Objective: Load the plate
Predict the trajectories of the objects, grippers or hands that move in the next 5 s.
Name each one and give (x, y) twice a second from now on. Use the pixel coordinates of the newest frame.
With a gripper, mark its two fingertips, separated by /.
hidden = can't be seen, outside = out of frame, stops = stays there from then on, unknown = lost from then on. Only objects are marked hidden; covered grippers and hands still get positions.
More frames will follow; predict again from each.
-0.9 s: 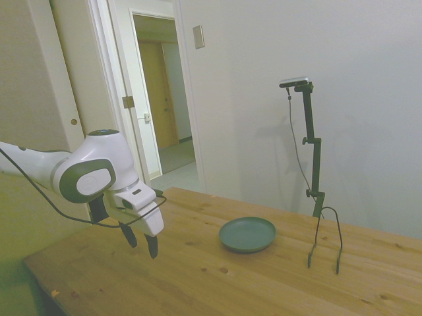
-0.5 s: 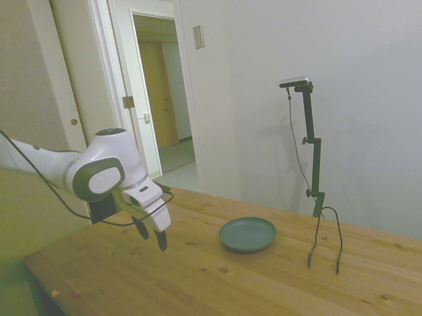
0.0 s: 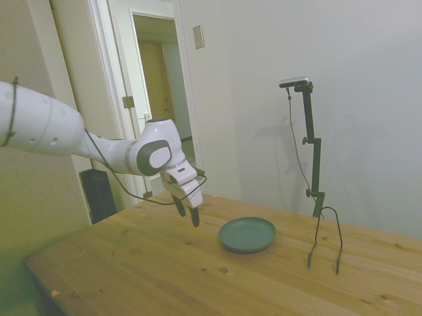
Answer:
green plate: (247, 234) (247, 234) (247, 234) (247, 234) (247, 234) (247, 234) (247, 235) (248, 233) (247, 217) (245, 201) (250, 194)
gripper: (195, 224)/(182, 215) (215, 209)/(205, 201) (228, 209)/(218, 202) (238, 218)/(228, 212) (238, 223)/(230, 218) (239, 223)/(232, 219) (238, 222)/(235, 220) (237, 220)/(236, 220) (234, 204)/(234, 204) (228, 180)/(228, 180) (236, 165)/(236, 165)

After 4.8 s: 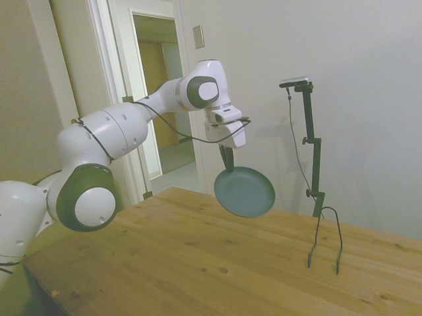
green plate: (245, 192) (258, 198) (264, 202) (265, 203) (283, 200) (318, 193) (325, 192) (332, 200) (335, 211) (334, 215) (338, 209)
gripper: (231, 168)/(231, 168) (244, 168)/(244, 168) (239, 187)/(239, 187) (237, 185)/(237, 185) (270, 165)/(270, 165) (303, 159)/(303, 159) (306, 161)/(306, 161) (312, 169)/(312, 169) (314, 179)/(314, 179) (314, 184)/(314, 184) (316, 180)/(316, 180)

